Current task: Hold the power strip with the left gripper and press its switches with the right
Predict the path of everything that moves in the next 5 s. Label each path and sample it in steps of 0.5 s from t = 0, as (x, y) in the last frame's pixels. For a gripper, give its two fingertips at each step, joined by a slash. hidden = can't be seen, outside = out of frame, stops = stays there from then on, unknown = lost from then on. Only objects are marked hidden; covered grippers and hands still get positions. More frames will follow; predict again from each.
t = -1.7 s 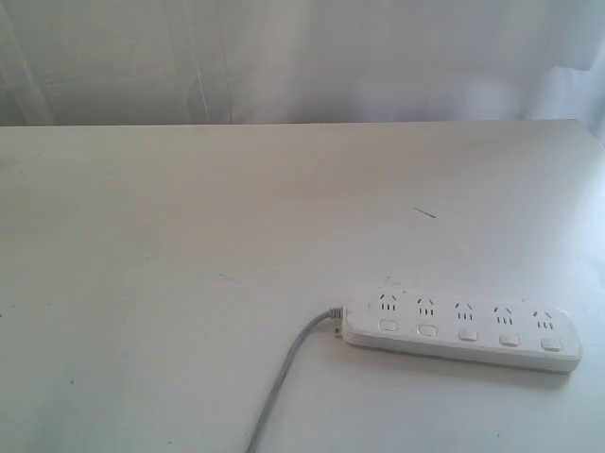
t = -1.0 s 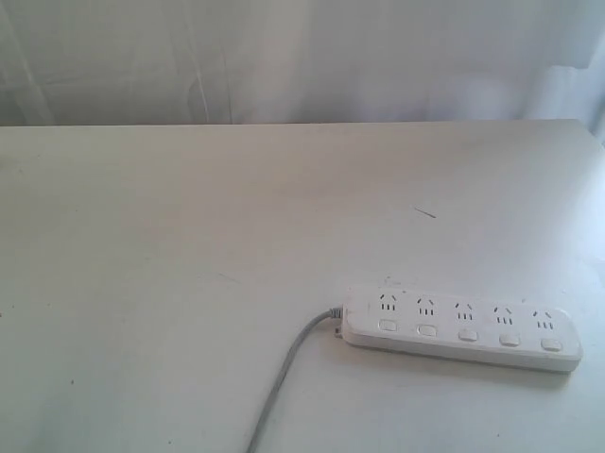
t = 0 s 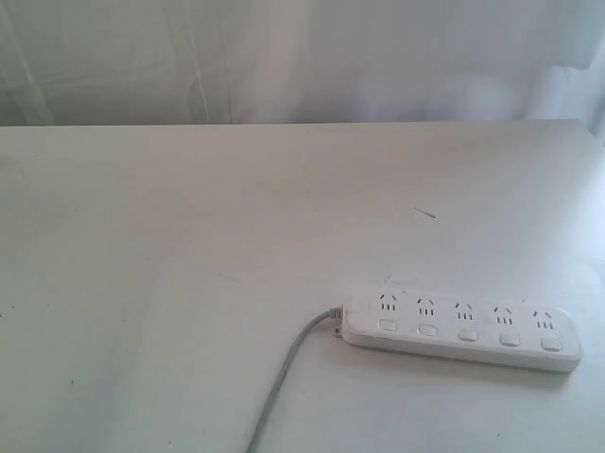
robot's left gripper: outside outside outside outside outside/(1, 39) (128, 93)/(132, 97) (229, 218)/(231, 224) (366, 273)/(367, 279) (427, 249)/(428, 253) (425, 185)/(453, 288) (420, 209)/(433, 309)

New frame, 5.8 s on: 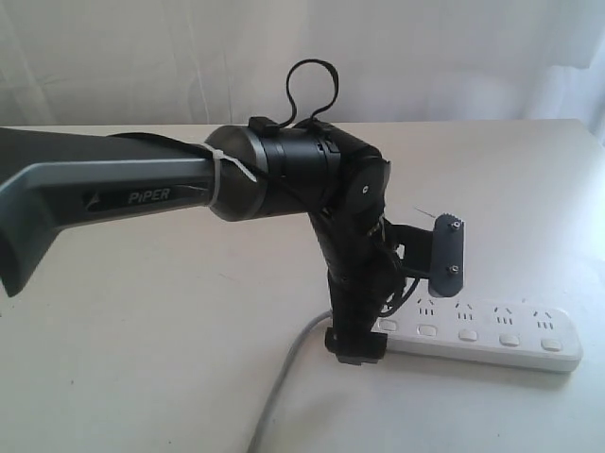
white power strip: (461, 330) (461, 330) (464, 327) (464, 326) (464, 326) (484, 296) stops
robot's left gripper: (429, 201)/(431, 294) (426, 198)/(432, 290) (442, 180)/(453, 270) (422, 205)/(419, 293) (457, 192)/(453, 282) (446, 181)/(456, 247) (442, 187)/(451, 270) (447, 143)/(487, 221) (428, 170)/(459, 247) (424, 193)/(448, 269) (456, 191)/(480, 272)

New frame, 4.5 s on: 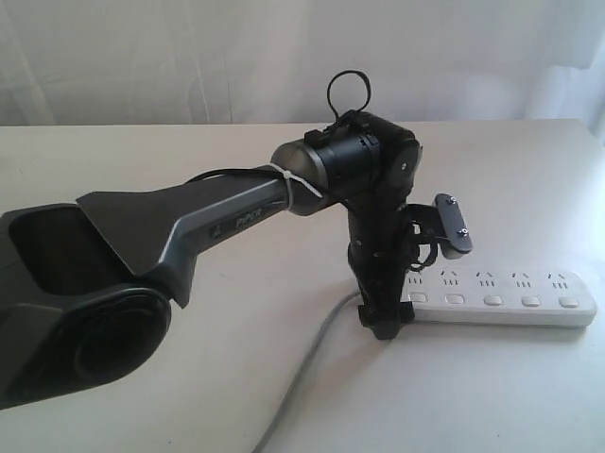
white power strip: (483, 295) (483, 295) (483, 296) (484, 298) (485, 299) (487, 304) (486, 306) (446, 317) (381, 337) (320, 386) (313, 379)
robot's left gripper: (424, 193)/(448, 269) (456, 191)/(480, 272) (462, 187)/(486, 268) (458, 193)/(482, 274) (454, 196)/(477, 277) (441, 217)/(463, 297) (438, 228)/(455, 294) (418, 223)/(434, 289) (328, 243)/(341, 315) (264, 296)/(268, 381) (260, 295)/(256, 378)

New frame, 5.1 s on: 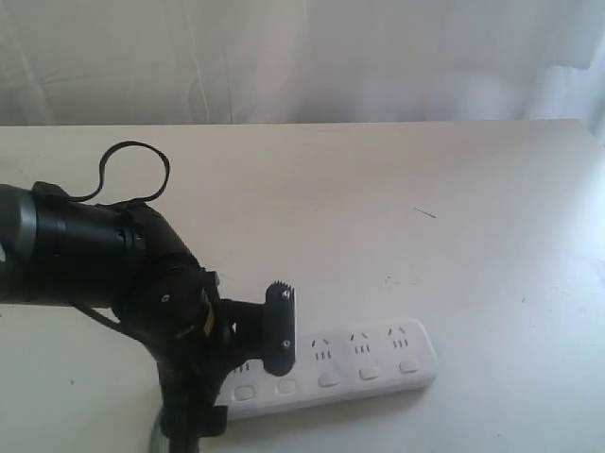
white power strip: (314, 375) (319, 328) (328, 337) (361, 364) (373, 353) (370, 360) (373, 373) (376, 386) (355, 393) (328, 399) (301, 405)
robot's left gripper: (277, 280)/(282, 361) (263, 236)/(280, 307) (280, 245)/(296, 319) (311, 286)/(318, 372) (321, 268)/(348, 347) (317, 276)/(343, 356) (321, 276)/(347, 355) (323, 287)/(331, 372) (262, 331)/(256, 416) (263, 333)/(254, 417) (251, 309)/(243, 389)
robot's right gripper: outside outside outside outside outside outside outside (531, 330)/(531, 330) (402, 308)/(402, 308) (342, 387)/(342, 387) (308, 347)/(308, 347)

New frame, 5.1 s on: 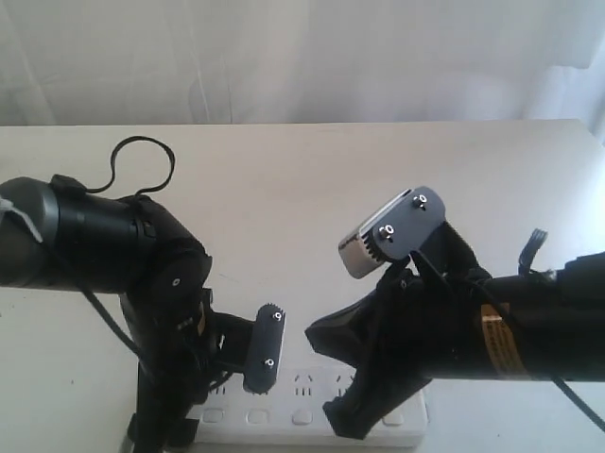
white power strip: (296, 406) (281, 383) (271, 370) (271, 370) (277, 367) stops
robot's left gripper: (246, 296)/(237, 374) (231, 266)/(220, 337) (233, 270)/(221, 340) (232, 271)/(221, 341) (234, 272)/(226, 342) stops
robot's right gripper: (305, 331)/(305, 331) (302, 317)/(302, 317) (307, 352)/(307, 352) (300, 359)/(300, 359) (272, 370)/(272, 370) (267, 368)/(267, 368) (273, 373)/(273, 373) (287, 352)/(287, 352) (276, 358)/(276, 358) (275, 361)/(275, 361) (279, 370)/(279, 370)

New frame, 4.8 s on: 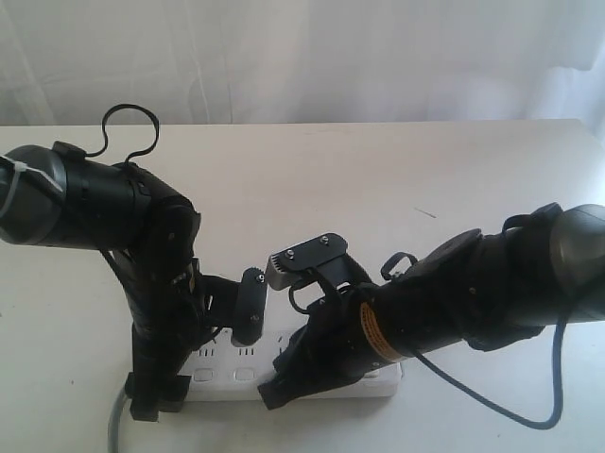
robot's right gripper: (277, 371)/(277, 371) (279, 376)/(279, 376) (276, 340)/(276, 340) (317, 344)/(317, 344) (331, 359)/(331, 359) (332, 354)/(332, 354) (313, 354)/(313, 354) (302, 371)/(303, 371) (318, 336)/(318, 336) (318, 361)/(318, 361) (316, 367)/(317, 367)

